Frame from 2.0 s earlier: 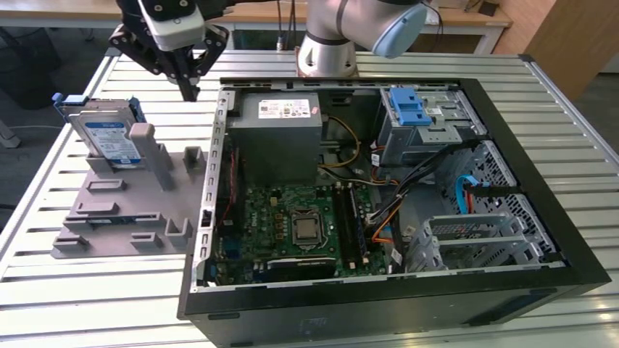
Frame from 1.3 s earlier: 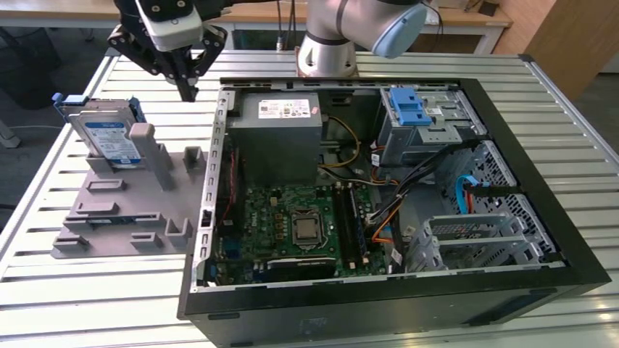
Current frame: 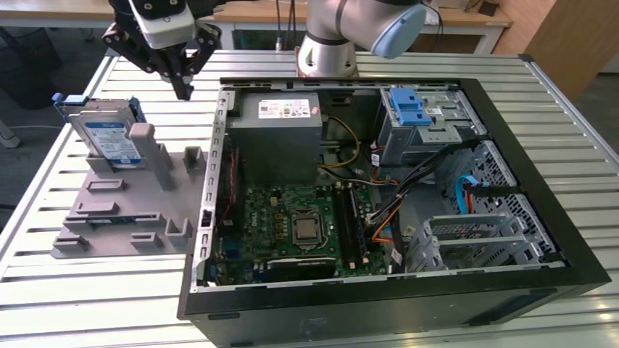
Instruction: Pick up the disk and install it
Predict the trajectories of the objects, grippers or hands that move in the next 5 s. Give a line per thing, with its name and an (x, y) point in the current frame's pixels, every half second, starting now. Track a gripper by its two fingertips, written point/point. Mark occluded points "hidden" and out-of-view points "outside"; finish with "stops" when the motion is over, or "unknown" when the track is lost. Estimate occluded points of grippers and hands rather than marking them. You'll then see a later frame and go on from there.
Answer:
black two-finger gripper: (181, 100)/(188, 99) (179, 100)/(186, 99) (178, 100)/(184, 99) (177, 100)/(184, 99) (176, 100)/(183, 99) (175, 100)/(182, 99) (174, 100)/(180, 99) (172, 100)/(179, 100) stops

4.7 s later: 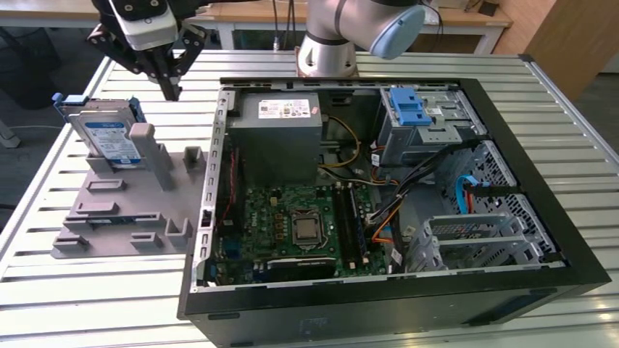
black two-finger gripper: (169, 100)/(176, 100) (167, 100)/(175, 100) (166, 100)/(173, 100) (164, 100)/(172, 100) (163, 100)/(171, 100) (162, 101)/(169, 100) (161, 101)/(168, 100) (159, 101)/(165, 101) (151, 100)/(158, 100) (140, 99)/(147, 99) (131, 97)/(137, 97)

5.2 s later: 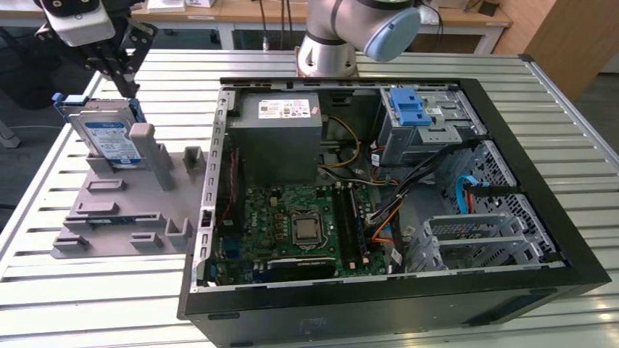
black two-finger gripper: (127, 97)/(133, 97) (118, 94)/(125, 94) (109, 91)/(116, 91) (96, 89)/(103, 89) (91, 88)/(98, 88) (87, 88)/(94, 88) (82, 88)/(89, 88) (77, 87)/(84, 87) (72, 87)/(79, 87) (67, 87)/(74, 87) (65, 87)/(72, 87)

